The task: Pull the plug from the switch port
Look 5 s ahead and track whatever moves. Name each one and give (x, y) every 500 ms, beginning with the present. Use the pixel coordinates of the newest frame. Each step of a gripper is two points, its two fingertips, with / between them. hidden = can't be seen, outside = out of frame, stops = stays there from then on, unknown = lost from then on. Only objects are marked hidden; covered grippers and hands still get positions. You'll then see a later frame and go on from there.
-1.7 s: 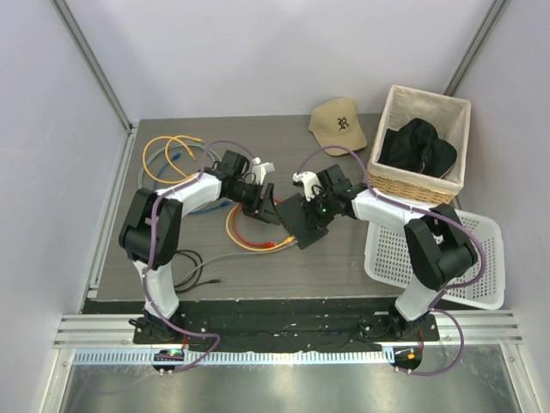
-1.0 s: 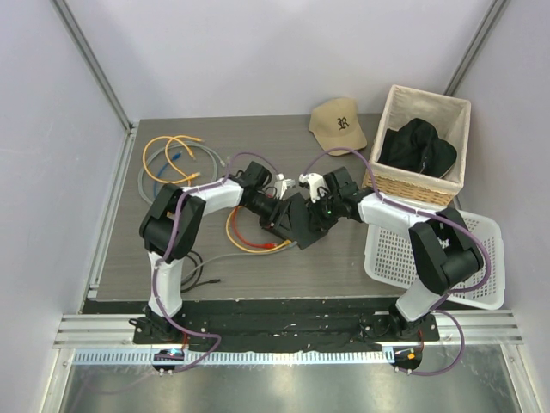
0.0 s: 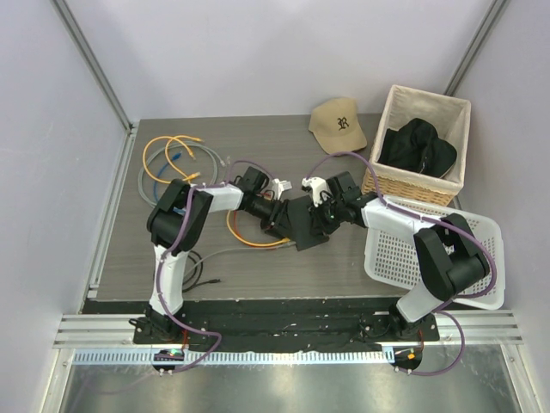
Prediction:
black network switch: (306, 223) (306, 223) (307, 223) (307, 223) (307, 223) (307, 223) (306, 224) (308, 221) (304, 222) (281, 219) (299, 219)
short yellow ethernet cable: (250, 225) (250, 225) (250, 225) (250, 225) (250, 225) (250, 225) (250, 225) (251, 219) (248, 219) (229, 213) (243, 212)
red ethernet cable: (254, 221) (254, 221) (254, 221) (254, 221) (254, 221) (254, 221) (254, 221) (254, 221) (253, 220) (243, 218) (246, 215)
robot's left gripper: (289, 239)/(295, 238) (288, 237)/(293, 236) (292, 240)/(295, 239) (291, 240)/(293, 240) (291, 238)/(294, 237) (293, 239)/(294, 238) (292, 239)/(292, 239) (292, 234)/(292, 234) (288, 237)/(288, 237) (263, 232)/(263, 233) (281, 230)/(281, 231)
robot's right gripper: (311, 233)/(312, 232) (312, 233)/(313, 232) (313, 233)/(313, 232) (313, 233)/(314, 232) (313, 233)/(314, 232) (312, 233)/(314, 232) (312, 234)/(313, 233) (312, 232)/(313, 231) (309, 233)/(311, 232) (314, 241)/(316, 240) (312, 214)/(313, 213)

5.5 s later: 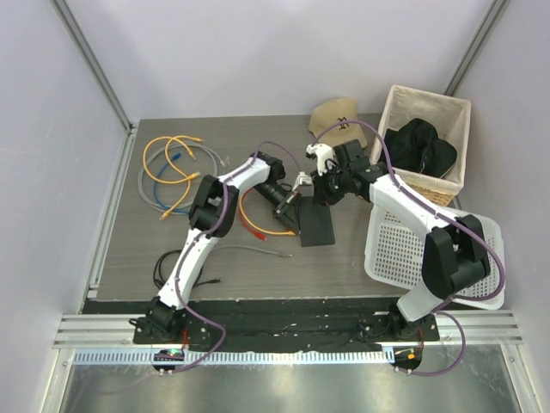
short yellow ethernet cable: (260, 215) (261, 217) (260, 216) (245, 211) (228, 201) (204, 188) (215, 203) (222, 236) (210, 237) (211, 235) (213, 211)
red ethernet cable: (257, 213) (257, 213) (256, 212) (252, 203) (238, 194) (204, 188) stops
robot's left gripper: (298, 233)/(298, 233) (300, 235)/(300, 235) (299, 236)/(299, 235) (281, 229)/(281, 229) (253, 217)/(254, 217) (227, 199)/(237, 204) (225, 216)/(239, 230) (189, 246)/(200, 270) (179, 263)/(190, 283) (174, 261)/(185, 279) (191, 221)/(205, 238)
robot's right gripper: (313, 202)/(314, 201) (320, 225)/(320, 224) (316, 228)/(316, 228) stops

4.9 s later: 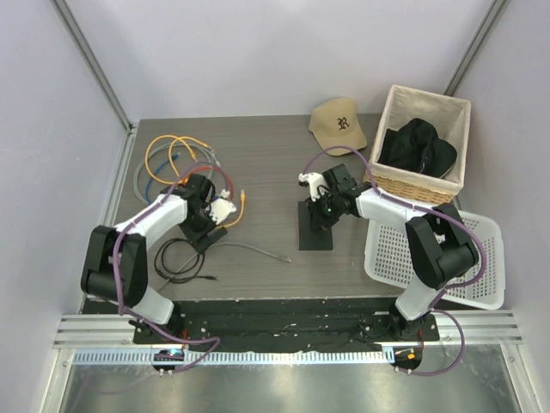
short yellow ethernet cable: (216, 213) (196, 200) (169, 231) (177, 222) (180, 195) (175, 169) (163, 216) (159, 210) (164, 214) stops
short grey ethernet cable: (220, 256) (220, 256) (218, 256) (222, 256) (222, 253) (222, 252) (221, 252) (222, 249) (219, 230) (202, 179) (215, 199)
coiled black cable: (181, 261) (181, 261) (181, 261) (189, 266) (189, 258) (189, 256) (191, 257) (191, 256) (194, 246) (178, 239) (178, 240)
robot's left gripper: (190, 234)/(203, 252) (175, 204)/(198, 220) (162, 232)/(183, 243) (175, 248)/(184, 253) (183, 211)/(191, 215) (176, 157)/(189, 164) (199, 209)/(213, 223) (195, 239)/(207, 254) (205, 228)/(206, 228) (181, 155)/(191, 164) (186, 181)/(210, 196)
robot's right gripper: (312, 229)/(312, 229) (312, 229)/(312, 229) (311, 229)/(312, 228) (311, 229)/(312, 229) (311, 229)/(312, 229) (312, 229)/(312, 228) (311, 229)/(312, 228) (311, 229)/(312, 229) (311, 229)/(312, 228) (311, 229)/(312, 228) (310, 223)/(325, 214)

